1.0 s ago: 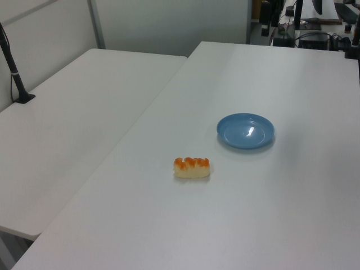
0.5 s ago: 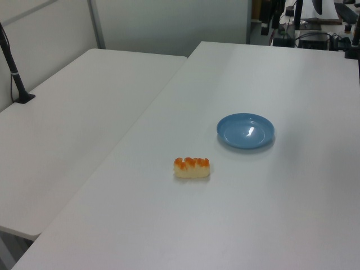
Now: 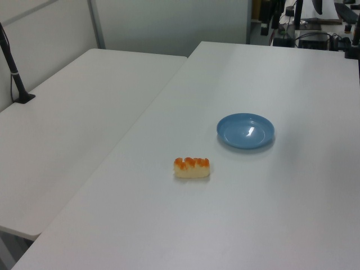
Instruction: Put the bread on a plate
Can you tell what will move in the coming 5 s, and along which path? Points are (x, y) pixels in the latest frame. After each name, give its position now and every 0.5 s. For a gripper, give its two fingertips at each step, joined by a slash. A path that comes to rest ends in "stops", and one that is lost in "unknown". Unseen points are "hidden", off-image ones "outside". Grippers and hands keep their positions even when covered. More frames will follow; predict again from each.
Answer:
bread roll: (192, 168) (192, 168) (192, 168) (192, 168) (192, 168) (192, 168) (190, 169) (188, 135) (221, 75) (246, 76) (247, 110)
gripper: (274, 30)/(264, 37) (272, 33)/(263, 39) (254, 57)/(249, 65) (220, 112)/(216, 125) (201, 141)/(197, 158) (192, 155)/(187, 172) (189, 165)/(186, 173) (185, 132)/(182, 139) (218, 67)/(216, 72) (246, 72)/(246, 77) (246, 110)/(246, 116)

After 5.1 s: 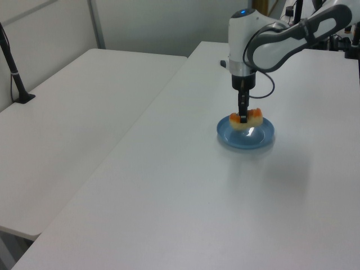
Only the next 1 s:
gripper: (245, 115)/(244, 122) (241, 106)/(238, 120) (259, 59)/(254, 69)

